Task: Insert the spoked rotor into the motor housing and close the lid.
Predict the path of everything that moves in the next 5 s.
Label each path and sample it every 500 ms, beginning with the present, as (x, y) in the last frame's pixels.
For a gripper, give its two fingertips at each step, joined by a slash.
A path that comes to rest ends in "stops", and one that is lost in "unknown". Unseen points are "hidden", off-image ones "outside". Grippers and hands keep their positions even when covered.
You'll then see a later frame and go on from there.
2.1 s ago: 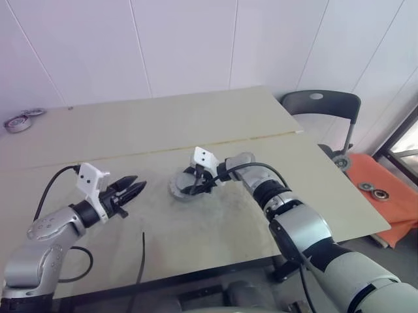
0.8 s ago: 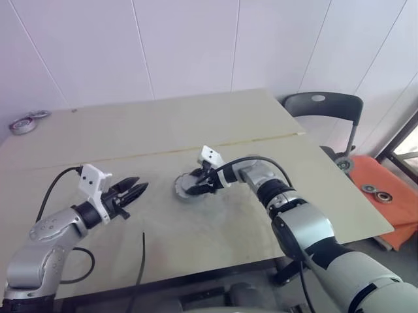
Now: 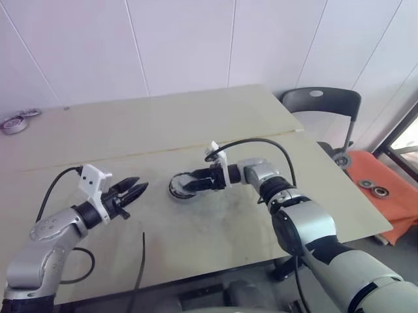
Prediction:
grey round motor lid: (186, 182) (179, 177) (178, 180) (179, 183) (178, 184) (179, 184) (180, 184) (183, 184) (181, 184) (178, 185) (176, 184)
left gripper: (140, 177)/(149, 183) (140, 176)/(149, 182) (142, 176)/(150, 182) (142, 176)/(151, 182) (142, 177)/(150, 182) (142, 176)/(151, 182) (142, 178)/(150, 184) (141, 180)/(150, 185) (126, 184)/(135, 189) (110, 187)/(120, 194) (106, 196)/(114, 204)
right gripper: (182, 188)/(188, 174) (172, 181)/(180, 169) (171, 184)/(179, 169) (172, 191)/(178, 171) (172, 191)/(177, 171) (172, 191)/(177, 172) (174, 192)/(179, 172) (178, 192)/(182, 173) (175, 191)/(180, 172) (172, 190)/(178, 172) (170, 190)/(176, 172)

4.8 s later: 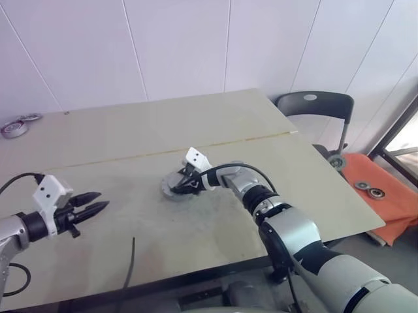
grey round motor lid: (177, 185) (176, 184) (177, 183) (180, 183) (181, 184) (182, 185) (184, 185) (186, 185) (188, 184) (190, 184) (194, 178)
round metal motor housing: (177, 188) (176, 187) (177, 187) (180, 188) (181, 188) (182, 189) (184, 189) (186, 189) (188, 188) (190, 188) (194, 182)
left gripper: (101, 194)/(110, 202) (112, 198)/(120, 207) (117, 199)/(125, 208) (118, 199)/(126, 207) (119, 197)/(127, 205) (120, 198)/(128, 206) (120, 200)/(128, 207) (120, 200)/(128, 207) (120, 200)/(128, 207) (117, 200)/(125, 207) (117, 198)/(125, 206)
right gripper: (170, 190)/(177, 172) (169, 190)/(175, 171) (170, 191)/(176, 171) (174, 191)/(178, 171) (176, 191)/(180, 172) (176, 192)/(180, 173) (178, 192)/(182, 173) (180, 192)/(183, 173) (182, 192)/(185, 172) (183, 190)/(189, 173) (186, 182)/(195, 167)

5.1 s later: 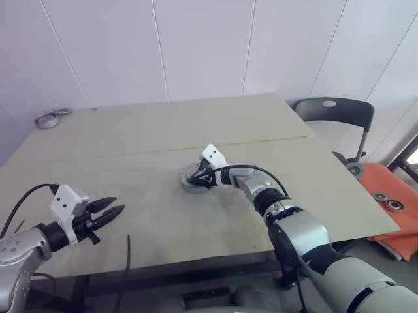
grey round motor lid: (195, 176) (189, 180) (187, 182) (185, 184) (183, 186) (182, 188) stops
round metal motor housing: (195, 181) (189, 186) (187, 188) (185, 189) (183, 191) (182, 193) stops
left gripper: (117, 198)/(125, 205) (120, 195)/(129, 202) (122, 194)/(130, 201) (122, 193)/(130, 200) (121, 193)/(130, 200) (121, 194)/(130, 201) (121, 194)/(130, 201) (121, 194)/(130, 201) (124, 190)/(133, 197) (129, 184)/(138, 190) (150, 178)/(158, 184)
right gripper: (187, 180)/(197, 166) (182, 185)/(190, 169) (181, 188)/(187, 171) (179, 189)/(185, 174) (177, 192)/(183, 175) (175, 195)/(181, 176) stops

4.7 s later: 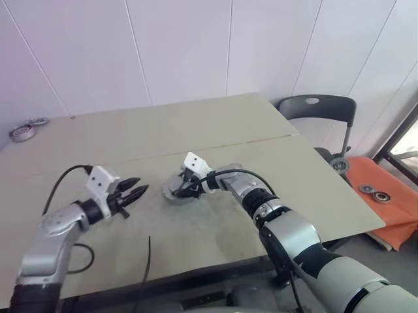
grey round motor lid: (179, 187) (180, 187) (181, 187) (181, 187) (182, 187) (182, 188) (184, 188) (185, 189) stops
round metal motor housing: (179, 192) (180, 192) (181, 192) (181, 192) (182, 192) (182, 193) (184, 193) (185, 194) stops
left gripper: (140, 179)/(149, 185) (157, 177)/(165, 183) (170, 177)/(176, 182) (177, 178)/(182, 182) (184, 180)/(187, 183) (184, 182)/(187, 184) (185, 183)/(187, 185) (185, 184)/(187, 186) stops
right gripper: (172, 194)/(179, 175) (173, 194)/(179, 175) (174, 194)/(180, 175) (175, 194)/(180, 175) (176, 195)/(180, 175) (177, 195)/(181, 176) (179, 195)/(183, 177) (179, 196)/(183, 178) (179, 196)/(184, 178) stops

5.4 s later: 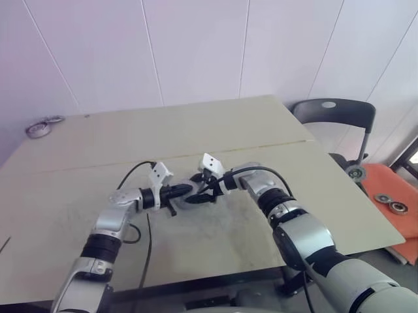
right gripper: (184, 200)/(189, 179) (188, 199)/(192, 180) (192, 197)/(195, 181) (200, 191)/(203, 182) (209, 185)/(210, 183) (218, 210)/(219, 209) (207, 189)/(208, 188) (202, 196)/(201, 194) (199, 202)/(194, 199) (203, 202)/(189, 194) (200, 202)/(183, 192)

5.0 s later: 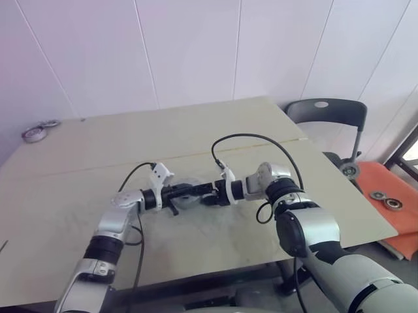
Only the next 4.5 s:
grey round motor lid: (186, 190) (180, 189) (180, 187) (179, 186) (178, 186) (175, 185) stops
round metal motor housing: (186, 196) (180, 194) (180, 192) (179, 191) (178, 191) (175, 190) stops
left gripper: (191, 185)/(193, 187) (187, 183)/(189, 186) (189, 181)/(191, 183) (189, 180)/(190, 182) (184, 179)/(185, 181) (166, 177)/(167, 179) (155, 177)/(156, 179) (144, 176)/(145, 178) (141, 178)/(143, 180) (141, 180)/(142, 182)
right gripper: (200, 202)/(183, 192) (195, 199)/(182, 188) (194, 192)/(189, 188) (193, 190)/(188, 186) (191, 188)/(187, 184) (187, 184)/(185, 181) (187, 183)/(185, 180) stops

